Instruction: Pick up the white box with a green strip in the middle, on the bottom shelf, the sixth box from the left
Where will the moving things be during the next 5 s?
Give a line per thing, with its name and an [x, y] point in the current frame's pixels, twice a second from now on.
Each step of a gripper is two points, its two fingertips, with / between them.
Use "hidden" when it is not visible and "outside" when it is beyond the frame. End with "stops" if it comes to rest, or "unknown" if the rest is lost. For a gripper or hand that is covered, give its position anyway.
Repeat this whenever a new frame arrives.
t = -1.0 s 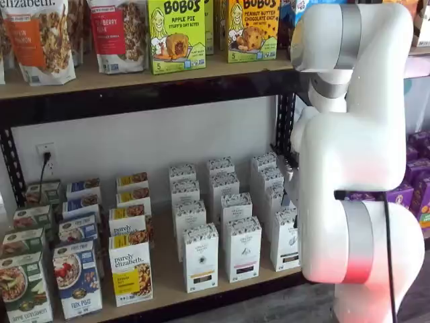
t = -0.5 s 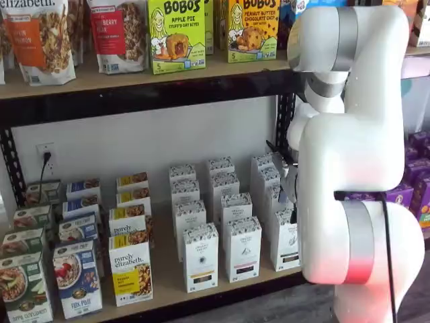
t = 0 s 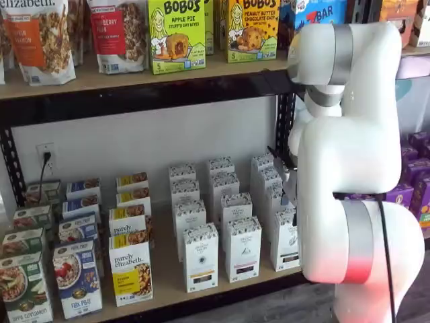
robot gripper: [304, 229]/[296, 214] [302, 229]/[296, 215] [298, 232]/[292, 217] [294, 235]/[288, 219] [294, 236]/[287, 221] [293, 236]/[288, 224] [292, 237]/[288, 226] [292, 238]/[288, 228] [293, 239]/[289, 229] [294, 240]/[290, 229] [300, 236]/[296, 225]

